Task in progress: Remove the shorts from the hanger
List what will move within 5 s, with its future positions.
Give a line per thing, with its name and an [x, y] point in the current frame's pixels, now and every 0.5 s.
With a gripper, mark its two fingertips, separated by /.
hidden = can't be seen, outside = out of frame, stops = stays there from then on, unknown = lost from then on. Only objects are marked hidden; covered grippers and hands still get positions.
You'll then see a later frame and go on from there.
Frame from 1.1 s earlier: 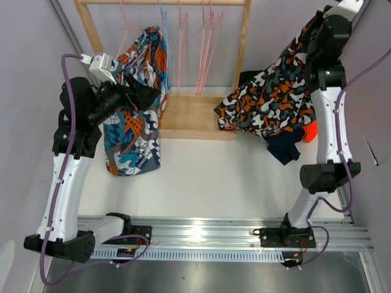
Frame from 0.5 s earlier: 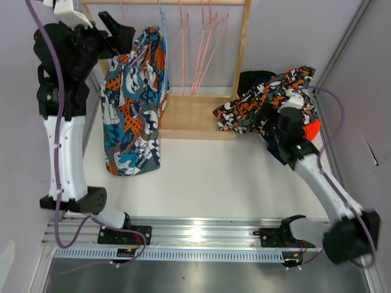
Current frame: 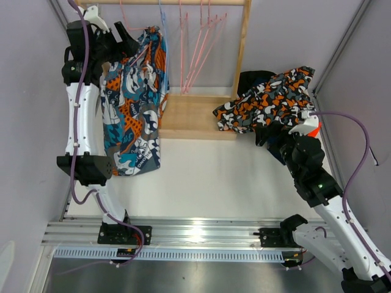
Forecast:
teal and orange patterned shorts: [134, 106] [138, 107] [138, 105] [136, 102] [140, 106] [145, 104] [165, 128] [161, 137] [152, 148] [161, 156] [168, 159]
pink wire hanger: [129, 46] [130, 46] [129, 44] [128, 43] [129, 48] [128, 52] [129, 64] [127, 93] [123, 132] [119, 106] [130, 51]
robot's left gripper: [120, 50]/[138, 45] [133, 46]/[133, 46] [137, 37]/[137, 37] [131, 43]/[131, 43] [133, 47]/[133, 47] [133, 48]/[133, 48] [133, 50]/[133, 50] [127, 96]/[127, 96] [134, 134]/[134, 134] [123, 102]/[123, 102] [133, 39]/[133, 39]
robot's right gripper: [257, 127]/[279, 130] [247, 135]/[269, 137] [208, 148]/[231, 141] [121, 151]/[146, 132] [91, 148]/[117, 129] [114, 175]/[114, 175] [130, 204]/[130, 204] [126, 148]/[126, 148] [147, 104]/[147, 104] [162, 174]/[162, 174] [180, 194]/[180, 194]

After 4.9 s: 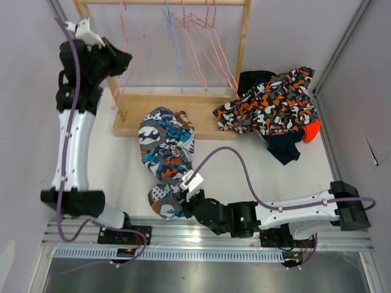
teal and orange patterned shorts: [167, 159] [168, 160] [224, 111] [260, 92] [259, 94] [255, 105] [272, 108] [266, 107] stops
pink wire hanger: [127, 56] [138, 34] [149, 44] stops
robot's left gripper: [131, 56]/[131, 56] [141, 26]/[141, 26] [152, 43]/[152, 43] [152, 45]/[152, 45] [152, 45]/[152, 45] [152, 45]/[152, 45] [153, 45]/[153, 45] [148, 51]/[159, 46] [136, 60]/[155, 54] [111, 115]/[133, 116] [112, 144]/[135, 145]
robot's right gripper: [175, 192]/[175, 192] [188, 191]/[188, 191] [251, 78]/[251, 78] [288, 5]/[288, 5] [309, 32]/[309, 32] [312, 88]/[312, 88] [360, 89]/[360, 89] [295, 62]/[312, 74] [311, 53]/[332, 70] [266, 120]/[287, 120] [258, 148]/[280, 146]

